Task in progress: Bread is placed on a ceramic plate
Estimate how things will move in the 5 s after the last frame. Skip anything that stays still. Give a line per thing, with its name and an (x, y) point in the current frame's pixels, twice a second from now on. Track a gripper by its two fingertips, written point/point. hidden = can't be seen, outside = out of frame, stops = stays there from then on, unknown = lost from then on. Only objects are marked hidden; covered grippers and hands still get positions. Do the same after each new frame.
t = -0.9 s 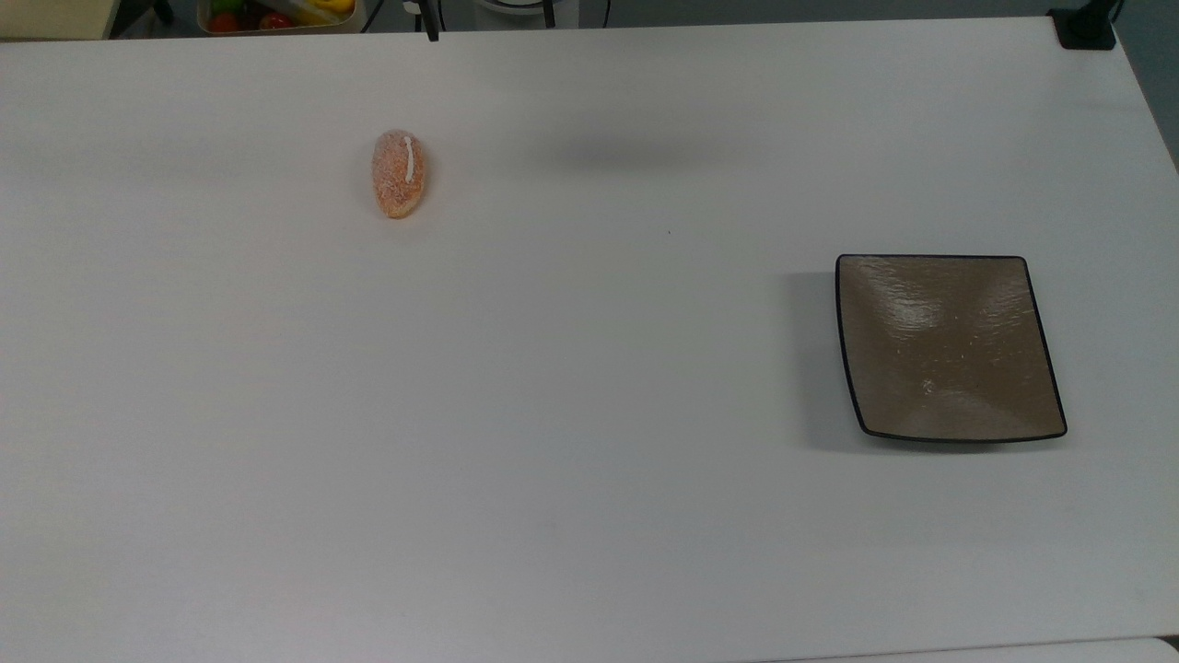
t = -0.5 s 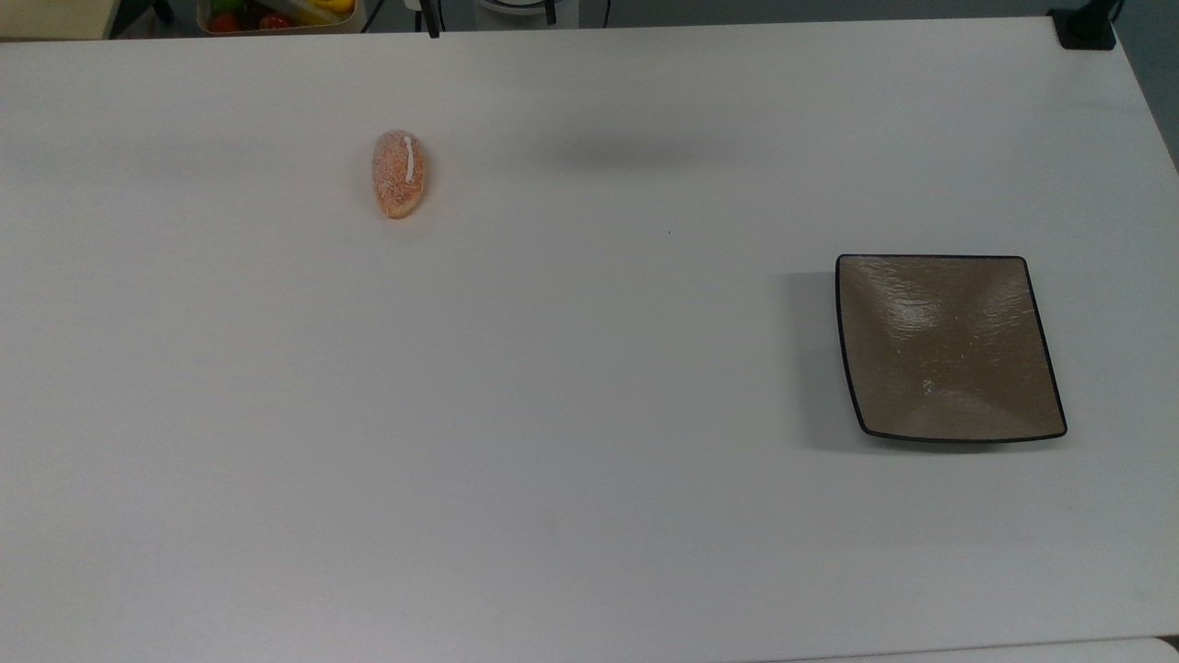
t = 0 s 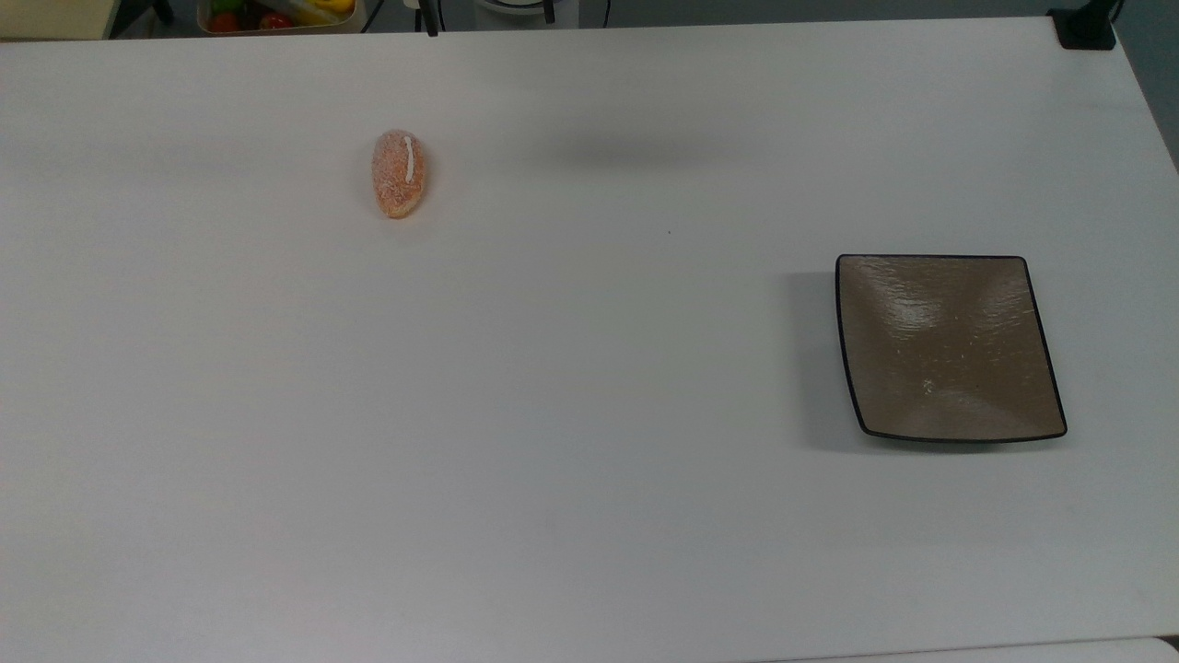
sugar-dusted bread roll: (400, 173) (400, 173) (400, 173) (400, 173) (400, 173) (400, 173) (400, 173) (400, 173) (396, 173) (372, 128) (361, 75)
gripper: (439, 31)/(544, 20) (445, 24)/(548, 13) outside (403, 14)/(489, 0) (388, 51)/(466, 41) (370, 112)/(445, 106) (363, 155)/(437, 152) (366, 168)/(437, 165) (389, 174)/(410, 173) (374, 136)/(390, 136) (350, 67)/(368, 67)

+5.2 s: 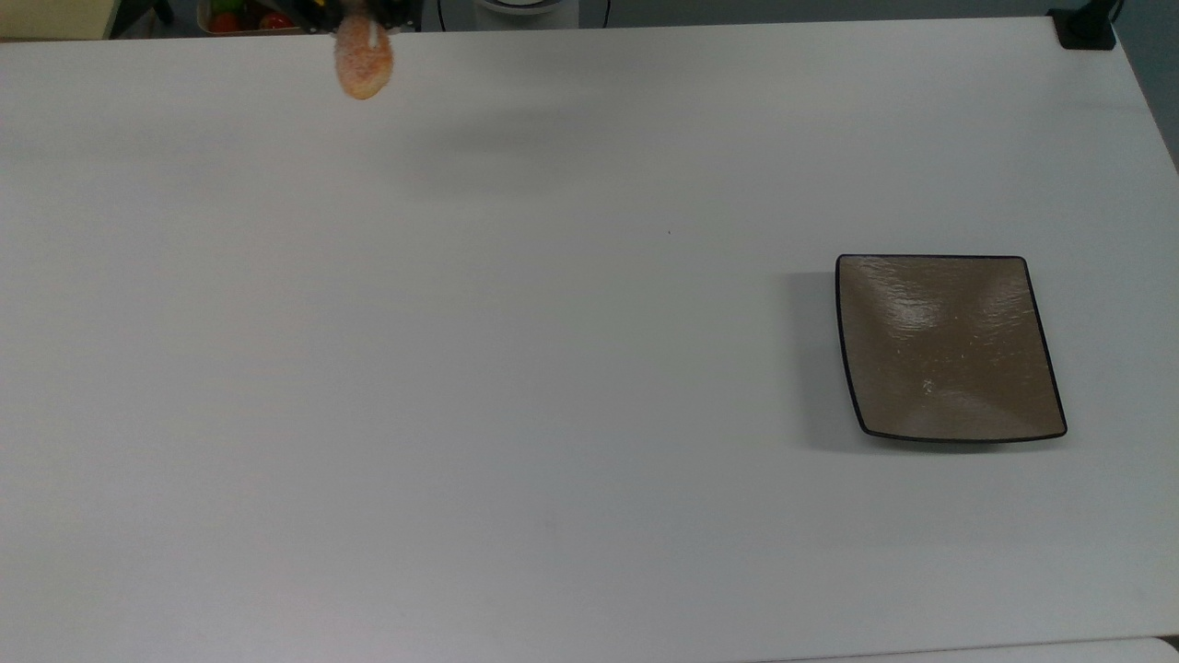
sugar-dusted bread roll: (363, 53) (556, 74) (800, 195) (913, 293) (932, 337) (942, 341) (957, 350) stops
gripper: (364, 54)/(382, 53) (529, 66)/(548, 61) (776, 201)/(793, 196) (895, 309)/(911, 304) (916, 356)/(932, 349) (911, 357)/(952, 340) (911, 351)/(988, 318) (879, 285)/(970, 253) (679, 123)/(786, 107) outside outside

